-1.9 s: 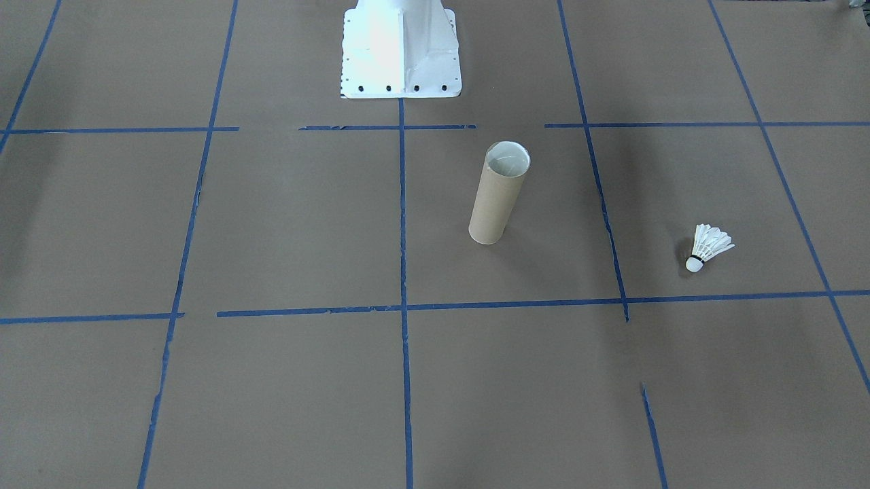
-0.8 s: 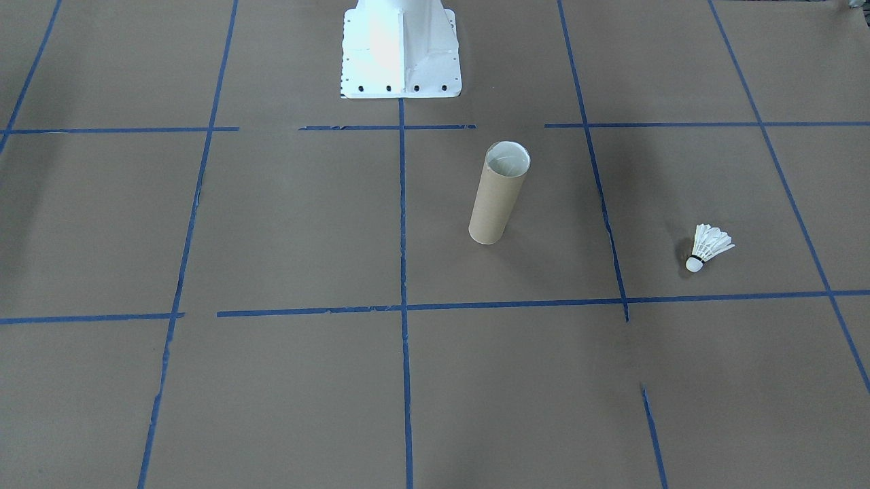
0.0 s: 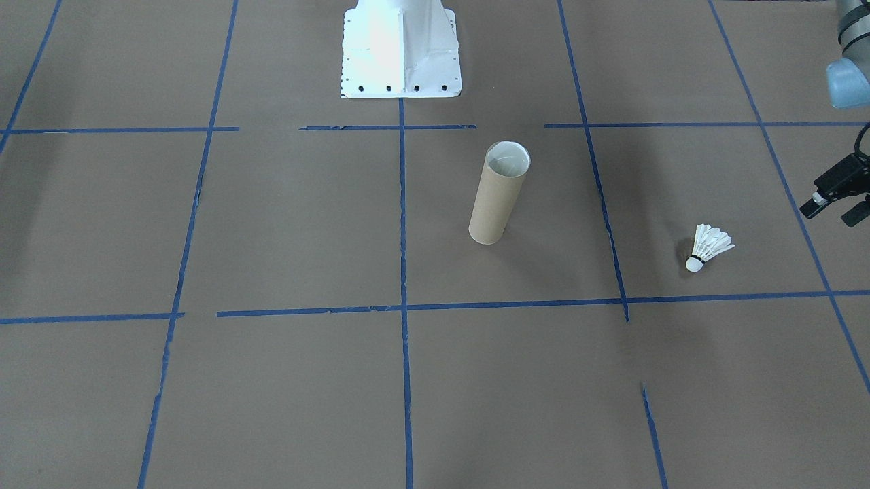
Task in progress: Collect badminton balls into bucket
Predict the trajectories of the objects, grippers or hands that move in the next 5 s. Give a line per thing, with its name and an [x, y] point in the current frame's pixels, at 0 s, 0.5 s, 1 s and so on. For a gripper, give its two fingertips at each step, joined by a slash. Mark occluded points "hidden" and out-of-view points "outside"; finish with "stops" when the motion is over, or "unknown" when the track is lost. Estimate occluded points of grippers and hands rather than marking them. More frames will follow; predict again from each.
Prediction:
white feather shuttlecock: [708, 246] [708, 246] [708, 246] [708, 246] [708, 247] [708, 248] [708, 249] [696, 230] [679, 206] [654, 174] [623, 147]
black robot gripper: [806, 213]/[847, 221] [765, 222]/[794, 222] [733, 231]/[753, 225] [719, 237]/[734, 232] [711, 243]/[723, 238] [705, 247]/[714, 244] [699, 252]/[706, 250] [689, 233]/[695, 231] [673, 208]/[678, 207] [644, 171]/[650, 172] [610, 142]/[617, 143]

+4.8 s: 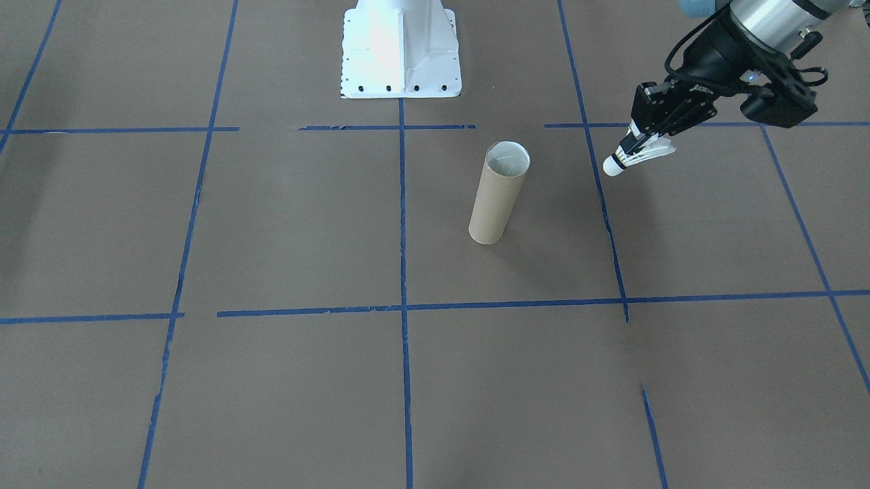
white feather shuttlecock: [638, 153] [599, 135] [560, 116] [537, 113] [530, 124] [522, 135] [517, 144] [512, 152] [507, 160] stops
black robot gripper: [625, 148]/[632, 149] [584, 132]/[592, 133] [543, 115]/[551, 117] [520, 114]/[528, 115] [514, 126]/[522, 126] [507, 138]/[517, 137] [513, 152]/[540, 155] [522, 165]/[573, 175] [531, 178]/[605, 194] outside outside

